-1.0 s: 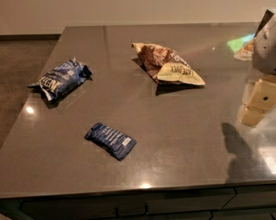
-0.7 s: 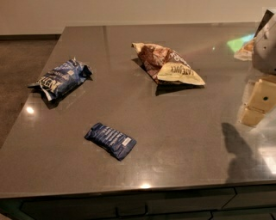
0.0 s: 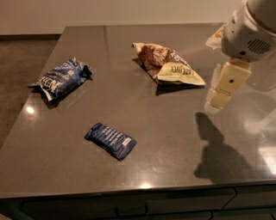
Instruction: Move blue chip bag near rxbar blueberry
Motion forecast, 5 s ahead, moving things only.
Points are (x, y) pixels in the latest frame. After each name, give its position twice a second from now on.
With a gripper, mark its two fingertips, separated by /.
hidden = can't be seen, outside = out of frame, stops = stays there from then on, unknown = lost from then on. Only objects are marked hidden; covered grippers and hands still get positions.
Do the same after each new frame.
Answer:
blue chip bag: (62, 79) (62, 79) (62, 79) (62, 79) (62, 79) (62, 79) (62, 79) (62, 79) (62, 79) (59, 80) (56, 81)
robot gripper: (211, 110)/(208, 44) (176, 100)/(177, 38) (146, 95)/(150, 41) (122, 91)/(128, 45) (104, 88)/(112, 47) (92, 89)/(100, 50) (84, 90)/(91, 53) (77, 91)/(83, 56) (71, 92)/(76, 59) (69, 89)/(73, 65) (67, 87)/(70, 72)

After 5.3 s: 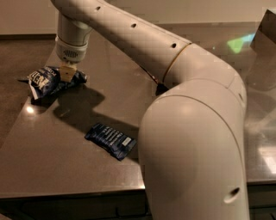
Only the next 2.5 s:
blue chip bag: (53, 81) (47, 86) (41, 92) (47, 98) (56, 103) (64, 106)
robot gripper: (66, 85)/(68, 76) (59, 88)/(62, 80) (53, 92)/(56, 83) (60, 97)/(63, 88) (69, 101)/(72, 92) (79, 104)/(81, 94)

